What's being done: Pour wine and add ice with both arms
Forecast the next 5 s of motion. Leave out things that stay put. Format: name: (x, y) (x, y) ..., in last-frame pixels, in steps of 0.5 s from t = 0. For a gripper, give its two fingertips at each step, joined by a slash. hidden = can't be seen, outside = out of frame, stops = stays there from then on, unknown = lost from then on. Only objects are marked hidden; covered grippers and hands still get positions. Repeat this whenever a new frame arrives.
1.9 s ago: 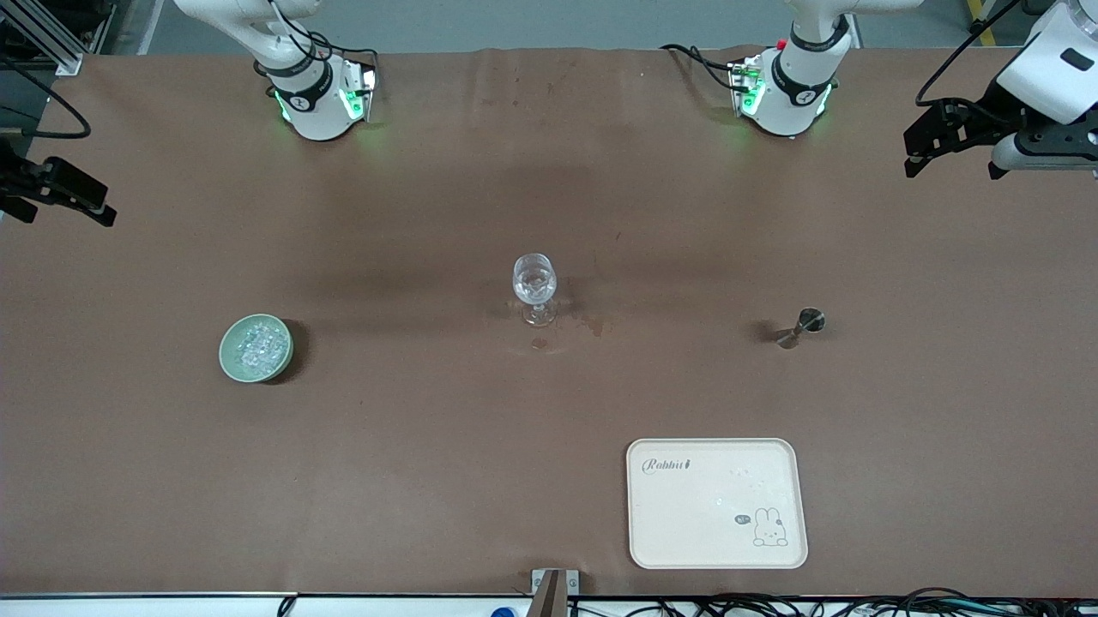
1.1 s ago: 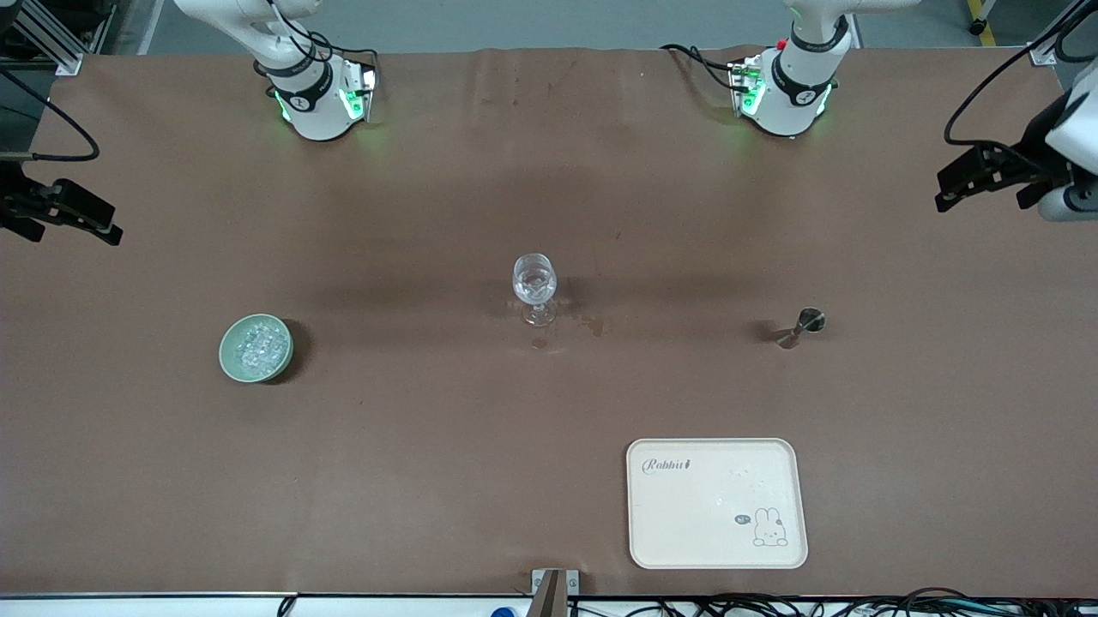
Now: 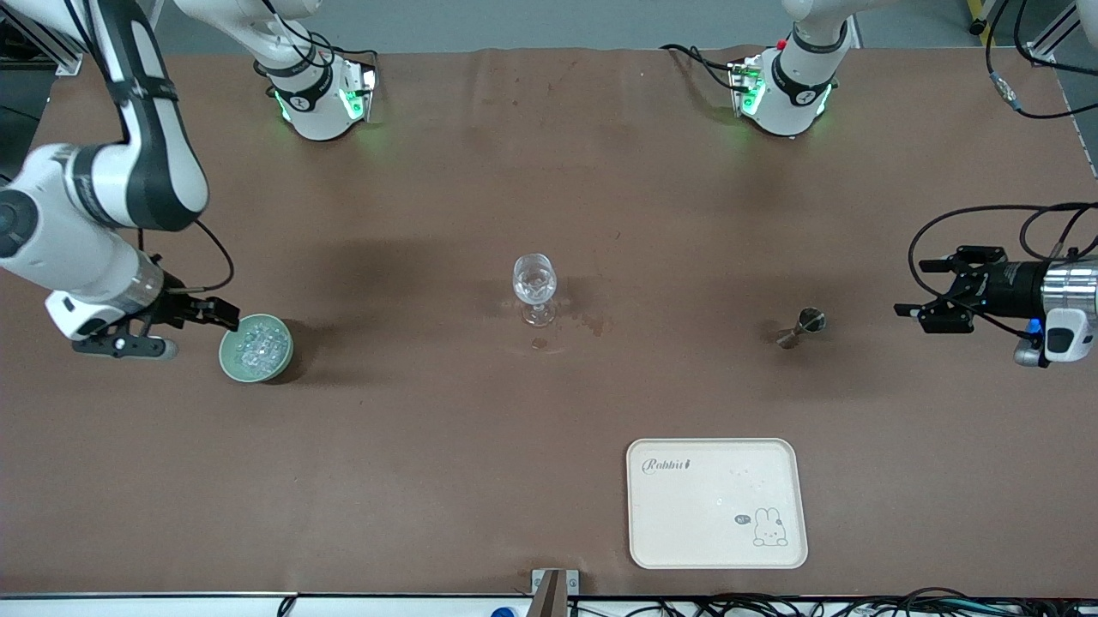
metal jigger: (801, 327) (801, 327) (801, 327) (801, 327) (801, 327) (801, 327) (801, 327) (797, 329) (775, 332) (724, 337) (656, 333)
clear ice cube: (264, 348) (264, 348) (264, 348) (264, 348) (238, 345) (193, 340) (148, 334) (125, 259) (110, 234) (105, 243) (105, 250)
robot's left gripper: (896, 308)/(919, 268) (866, 345)/(875, 300) (839, 360)/(844, 315) (815, 354)/(821, 313) (803, 344)/(809, 310) (796, 342)/(801, 313) (788, 339)/(793, 316) (787, 333)/(789, 323) (765, 341)/(766, 331) (717, 347)/(719, 335) (641, 347)/(643, 335)
robot's right gripper: (182, 322)/(232, 325) (219, 336)/(263, 338) (232, 343)/(270, 345) (239, 346)/(268, 348) (248, 349)/(259, 350) (207, 348)/(219, 349) (139, 330)/(153, 332) (108, 244)/(124, 246) (105, 228)/(121, 229) (98, 241)/(115, 242) (99, 245)/(116, 246)

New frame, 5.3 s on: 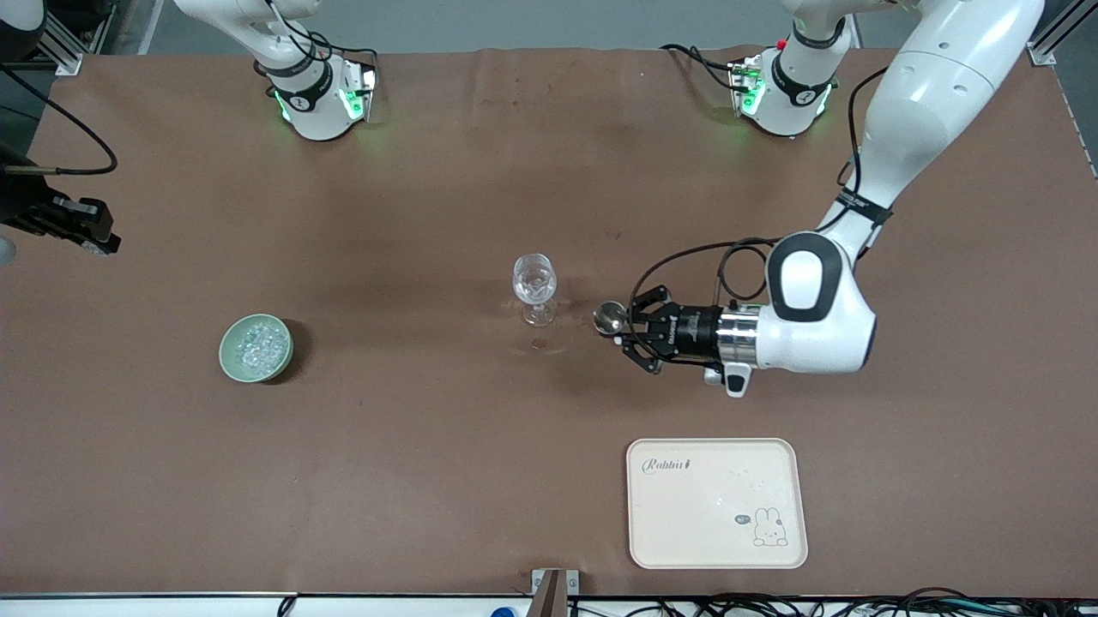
metal jigger: (609, 320) (574, 291) (563, 280) (553, 272) (547, 268) (545, 267) (543, 265) (547, 267) (561, 278) (574, 288) (657, 368)
clear ice cube: (105, 250) (106, 250) (106, 250) (106, 250) (106, 250) (105, 250) (105, 250) (105, 251) (106, 252) (108, 253) (146, 266)
robot's left gripper: (600, 332)/(602, 320) (572, 307)/(575, 295) (570, 296)/(572, 285) (559, 286)/(561, 275) (560, 287)/(562, 276) (557, 283)/(559, 272) (558, 284)/(560, 274) (558, 284)/(561, 273) (563, 286)/(565, 276) (573, 292)/(576, 280) (655, 385)/(654, 372)
robot's right gripper: (100, 245)/(116, 246) (101, 246)/(117, 247) (102, 246)/(118, 248) (102, 246)/(118, 248) (99, 246)/(116, 248) (99, 246)/(115, 248) (98, 246)/(115, 248) (99, 247)/(116, 248) (101, 248)/(117, 249) (102, 249)/(119, 250) (121, 257)/(137, 258)

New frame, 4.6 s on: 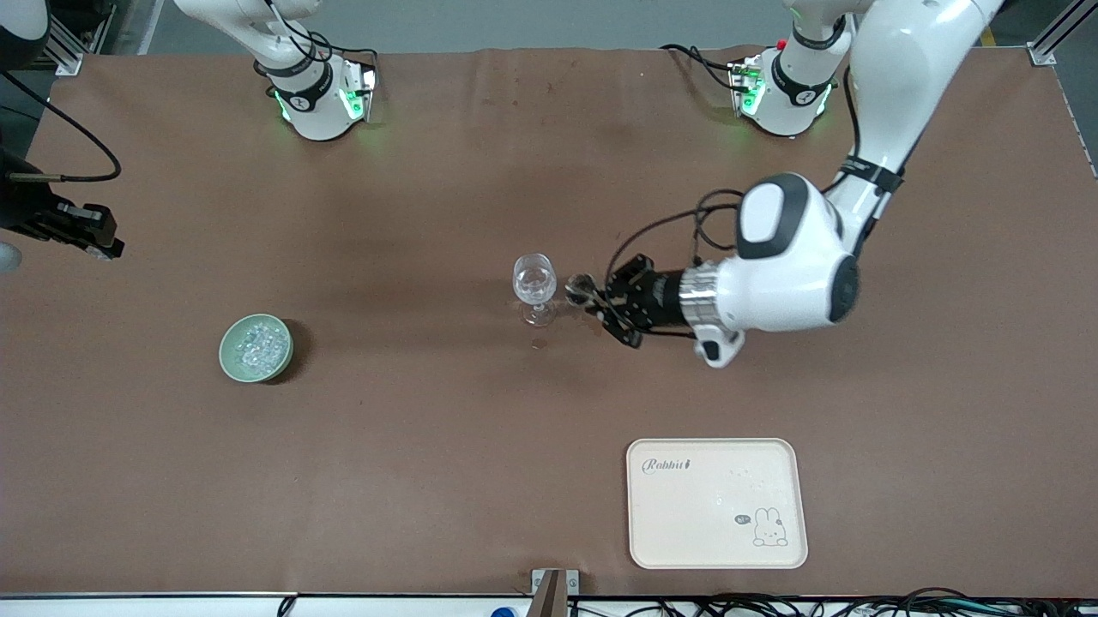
metal jigger: (578, 291) (687, 397) (751, 443) (763, 467) (758, 473) stops
clear ice cube: (108, 254) (160, 271) (330, 277) (474, 264) (525, 267) (542, 274) (540, 280) stops
robot's left gripper: (588, 310)/(590, 297) (682, 412)/(681, 398) (744, 461)/(740, 448) (753, 485)/(747, 473) (746, 490)/(741, 479) (743, 489)/(737, 478) (747, 494)/(734, 471) (796, 505)/(771, 457) (825, 468)/(824, 421) (852, 429)/(878, 390) (901, 381)/(957, 360)
robot's right gripper: (103, 250)/(119, 251) (148, 265)/(163, 266) (323, 277)/(337, 280) (455, 259)/(469, 264) (520, 256)/(532, 260) (527, 262)/(539, 267) (527, 267)/(539, 271) (518, 266)/(544, 275) (473, 279)/(508, 293) (301, 314)/(345, 329) (144, 324)/(192, 336)

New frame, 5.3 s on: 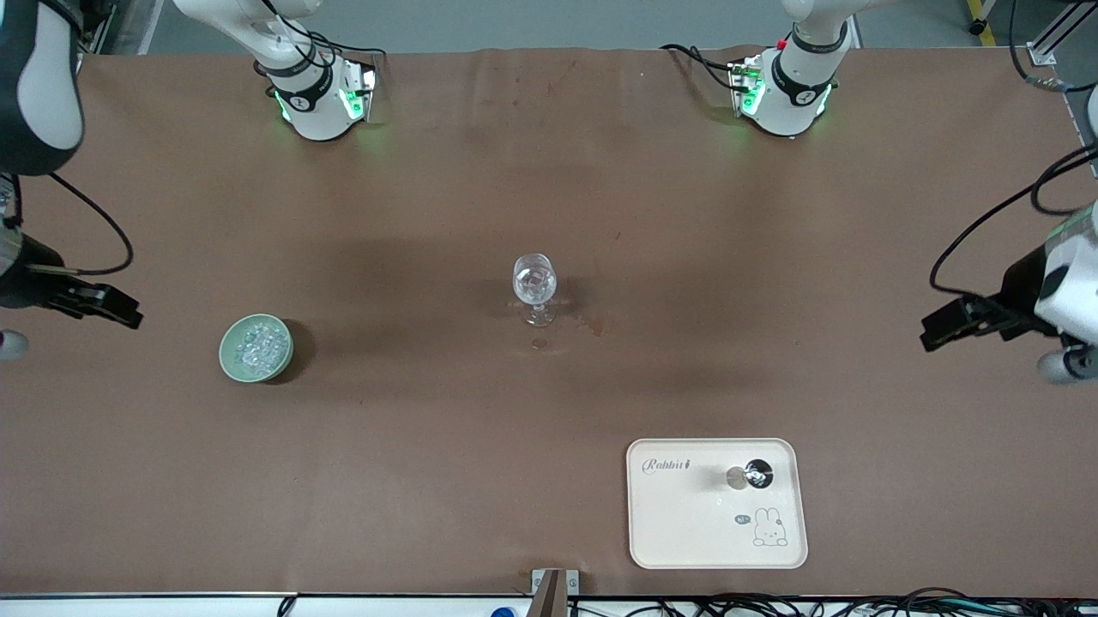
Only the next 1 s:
robot's left gripper: (927, 343)/(998, 333) (919, 247)/(998, 245) (911, 190)/(986, 191)
robot's right gripper: (85, 312)/(136, 322) (55, 273)/(110, 281) (31, 250)/(91, 253)

